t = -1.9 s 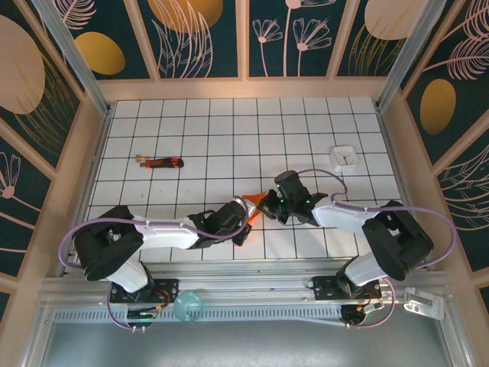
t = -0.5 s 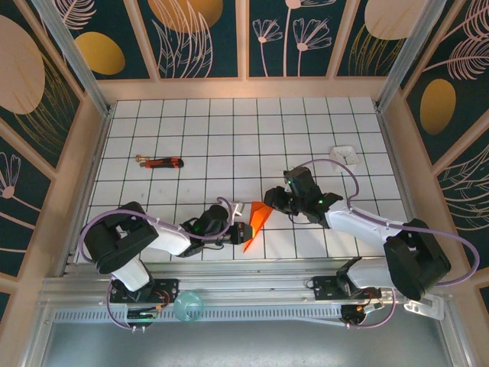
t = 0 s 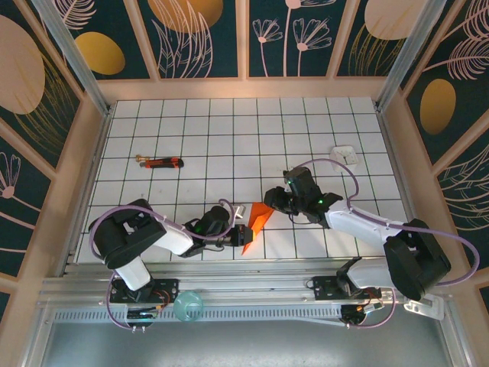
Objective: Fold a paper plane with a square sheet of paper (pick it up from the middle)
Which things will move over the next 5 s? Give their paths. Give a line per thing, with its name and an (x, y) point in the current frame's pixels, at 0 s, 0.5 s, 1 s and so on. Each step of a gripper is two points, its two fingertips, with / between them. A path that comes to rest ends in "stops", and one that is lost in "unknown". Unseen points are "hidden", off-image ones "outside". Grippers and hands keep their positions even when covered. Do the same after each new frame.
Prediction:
robot's right gripper: (266, 199)/(271, 201) (265, 202)/(270, 203) (265, 205)/(269, 206) (258, 215)/(258, 216) (259, 220)/(259, 220) (259, 222)/(259, 222) (258, 223)/(258, 223) (258, 221)/(258, 221) (259, 213)/(259, 213) (262, 218)/(262, 218) (259, 220)/(259, 220)

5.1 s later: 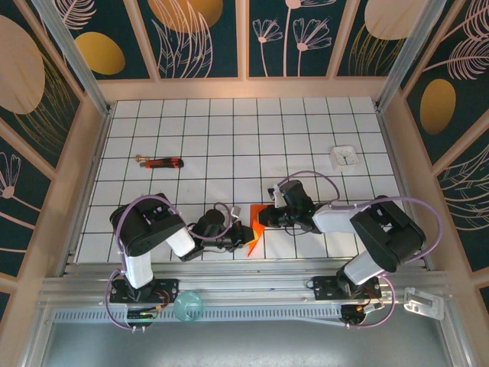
robot's left gripper: (257, 238)/(257, 237) (257, 238)/(257, 237) (255, 237)/(258, 235) (247, 242)/(252, 239) (249, 245)/(251, 244) (250, 245)/(251, 245) (244, 229)/(245, 228) (247, 212)/(247, 212) stops

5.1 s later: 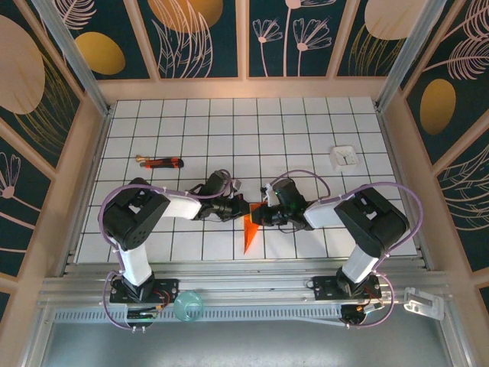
robot's left gripper: (250, 212)/(250, 212) (250, 212)/(250, 212) (244, 205)/(248, 205) (235, 225)/(245, 223) (239, 230)/(249, 228) (243, 230)/(249, 228) (244, 230)/(247, 229) (245, 226)/(252, 224) (238, 236)/(248, 233) (241, 238)/(252, 236) (244, 241)/(250, 239)

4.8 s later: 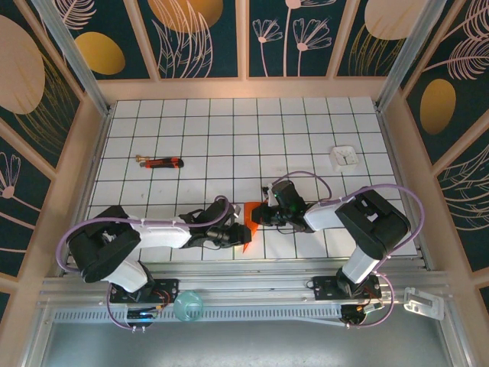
robot's left gripper: (243, 240)/(251, 238) (244, 240)/(249, 239) (240, 235)/(249, 233) (246, 238)/(248, 237) (241, 230)/(249, 228) (246, 226)/(251, 225) (247, 231)/(248, 231) (247, 233)/(248, 233) (247, 235)/(248, 235) (239, 235)/(244, 234) (255, 235)/(255, 235)
robot's right gripper: (252, 217)/(252, 217) (252, 217)/(252, 217) (252, 217)/(252, 217) (252, 217)/(252, 217) (257, 213)/(257, 213) stops

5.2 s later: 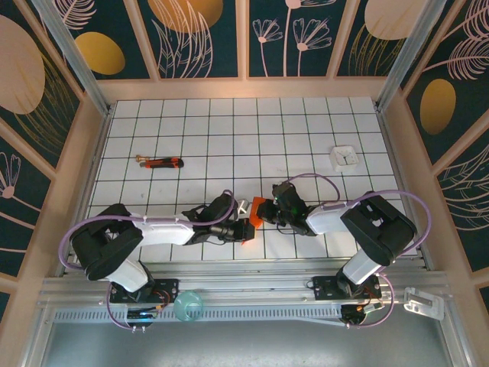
robot's left gripper: (254, 234)/(255, 234) (251, 234)/(251, 234) (250, 236)/(251, 236) (250, 238)/(251, 238) (250, 239)/(250, 239) (247, 242)/(248, 242) (245, 247)/(245, 247) (247, 246)/(247, 246) (252, 235)/(252, 235) (249, 240)/(249, 240) (248, 240)/(248, 240)

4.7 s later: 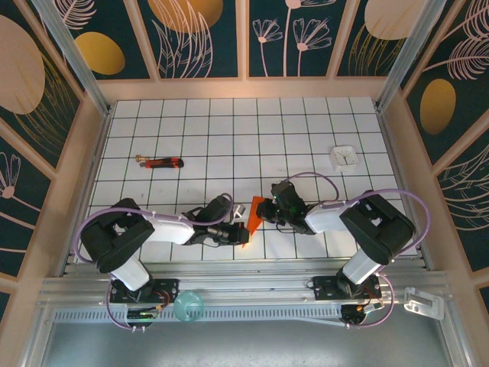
robot's right gripper: (259, 211)/(259, 211) (255, 206)/(257, 207) (255, 216)/(255, 216) (255, 235)/(255, 235) (253, 235)/(253, 235) (252, 233)/(252, 233) (252, 234)/(252, 234) (252, 231)/(252, 231) (252, 230)/(252, 230) (252, 224)/(252, 224) (256, 215)/(256, 215)

